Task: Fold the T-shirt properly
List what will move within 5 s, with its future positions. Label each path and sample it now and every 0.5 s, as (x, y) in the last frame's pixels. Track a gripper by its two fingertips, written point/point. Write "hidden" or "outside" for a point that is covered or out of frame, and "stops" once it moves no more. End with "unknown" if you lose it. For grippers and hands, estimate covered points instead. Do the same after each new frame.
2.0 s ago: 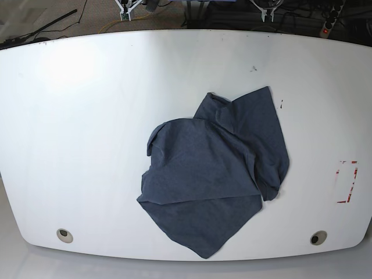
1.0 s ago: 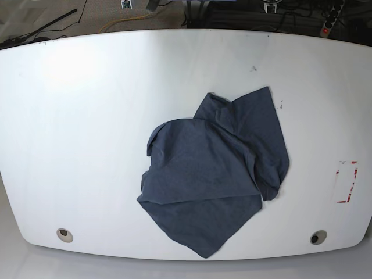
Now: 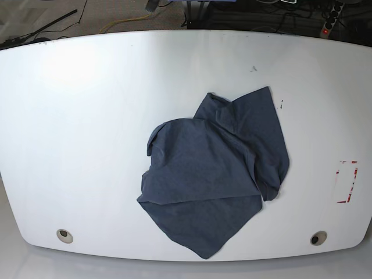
robot's left gripper: (292, 5)/(273, 1) (308, 26)/(286, 22) (322, 45)/(301, 45) (325, 53)/(300, 54) (325, 53)/(299, 54) (324, 58)/(298, 57) (324, 64)/(298, 63) (325, 69)/(298, 69) (299, 100)/(274, 98) (279, 104)/(255, 101) (274, 108)/(258, 107)
robot's right gripper: outside (121, 0)/(114, 1) (121, 47)/(113, 48) (136, 88)/(115, 94) (163, 109)/(146, 126) (174, 120)/(165, 140) (168, 122)/(162, 141) (167, 134)/(167, 134) (171, 138)/(170, 138) (174, 138)/(174, 138) (174, 138)/(174, 138)

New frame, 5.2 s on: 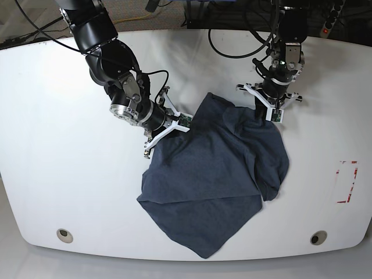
dark blue T-shirt: (214, 174) (222, 172) (237, 168) (255, 187) (270, 228) (267, 228) (251, 198) (236, 167) (228, 151) (223, 140) (221, 137)
robot's left gripper: (263, 110)/(261, 110) (292, 113)/(291, 113) (333, 150)/(332, 149) (368, 192)/(367, 192) outside outside outside (344, 147)/(343, 147) (336, 102)/(335, 102) (329, 89)/(328, 89) (343, 95)/(317, 84)
robot's right gripper: (174, 138)/(174, 139) (164, 165)/(164, 166) (156, 215)/(156, 216) (143, 272)/(143, 273) outside outside (101, 233)/(100, 233) (107, 177)/(107, 177) (91, 130)/(90, 130) (85, 111)/(84, 111) (112, 110)/(88, 118)

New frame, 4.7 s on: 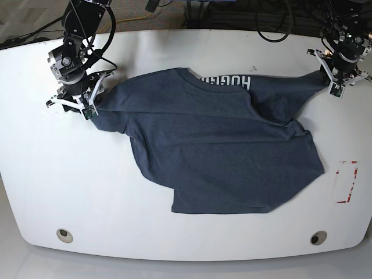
dark blue T-shirt: (221, 137) (221, 137) (221, 137) (221, 137) (221, 137) (220, 137) (216, 132) (207, 125) (194, 122) (191, 122) (191, 122)
robot's left gripper: (334, 90)/(328, 87) (342, 102)/(315, 91) (340, 128)/(312, 119) (329, 145)/(300, 134) (328, 142)/(300, 131) (331, 139)/(303, 128) (333, 139)/(305, 127) (333, 154)/(304, 146) (341, 165)/(311, 170) (310, 179)/(281, 182) (297, 173)/(285, 174)
robot's right gripper: (91, 107)/(79, 112) (123, 107)/(99, 114) (125, 84)/(104, 88) (156, 61)/(136, 67) (173, 68)/(155, 72) (176, 83)/(166, 83) (168, 73)/(168, 73) (131, 64)/(130, 64) (112, 78)/(112, 78) (113, 79)/(112, 79) (106, 85)/(105, 86)

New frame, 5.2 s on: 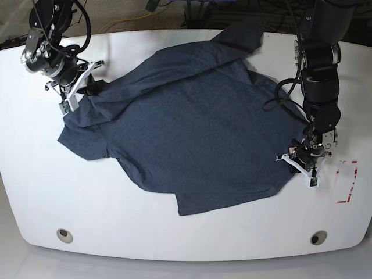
dark blue T-shirt: (191, 122) (206, 125) (203, 128) (199, 131) (199, 132) (199, 132) (199, 132) (199, 132) (199, 132) (199, 132) (188, 126)
robot's left gripper: (297, 171)/(295, 171) (328, 145)/(326, 145) (339, 122)/(335, 122) (343, 133)/(319, 131) (335, 124)/(312, 116) (349, 116)/(326, 110) (358, 99)/(337, 98) (359, 92)/(339, 92) (359, 92)/(339, 92) (357, 93)/(337, 92) (336, 94)/(314, 91)
robot's right gripper: (93, 99)/(92, 99) (89, 140)/(89, 141) (84, 169)/(84, 170) (76, 158)/(63, 159) (79, 116)/(68, 115) (107, 103)/(97, 101) (122, 109)/(110, 107) (106, 102)/(94, 99) (118, 100)/(107, 97) (125, 106)/(118, 103) (111, 94)/(111, 94)

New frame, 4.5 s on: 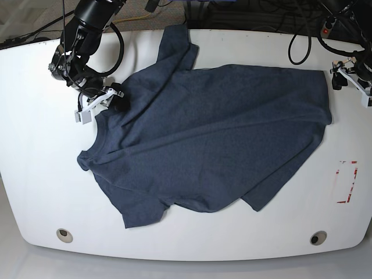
dark blue T-shirt: (199, 132) (188, 126) (177, 120) (176, 120) (174, 121) (173, 121) (173, 121) (177, 121) (181, 133) (190, 173) (206, 212)
robot's left gripper: (357, 93)/(337, 92) (336, 94)/(314, 91) (315, 96)/(295, 92) (307, 106)/(289, 99) (324, 98)/(301, 91) (304, 97)/(282, 90) (288, 97)/(275, 91) (293, 93)/(291, 92) (314, 121)/(312, 120) (342, 183)/(339, 183) outside
robot's right gripper: (125, 106)/(118, 103) (111, 94)/(111, 94) (75, 98)/(74, 98) (67, 107)/(67, 107) (69, 107)/(68, 107) (69, 106)/(68, 106) (69, 105)/(69, 105) (72, 101)/(72, 101) (63, 120)/(63, 120) (52, 185)/(52, 185) (46, 256)/(46, 256)

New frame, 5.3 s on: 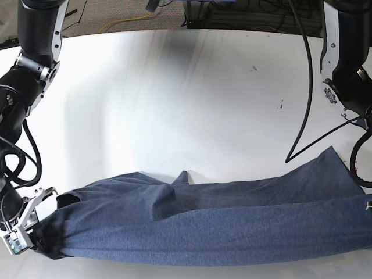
dark blue T-shirt: (209, 221) (198, 169) (190, 125) (189, 109) (195, 138) (201, 193) (205, 237) (199, 209) (191, 158) (194, 137) (194, 121)
robot's left gripper: outside (345, 173)/(343, 172) (329, 105)/(327, 104) (329, 95)/(327, 95) (327, 154)/(325, 153) (347, 231)/(345, 230) outside (367, 237)/(365, 237) (337, 147)/(335, 146) (332, 94)/(330, 93) (334, 76)/(332, 75)
robot's right gripper: (43, 249)/(42, 249) (54, 166)/(54, 166) (66, 103)/(65, 103) (70, 88)/(69, 88) (66, 147)/(65, 147) (48, 225)/(47, 226) outside (44, 222)/(44, 222) (60, 139)/(60, 139) (75, 94)/(75, 94) (73, 71)/(73, 71)

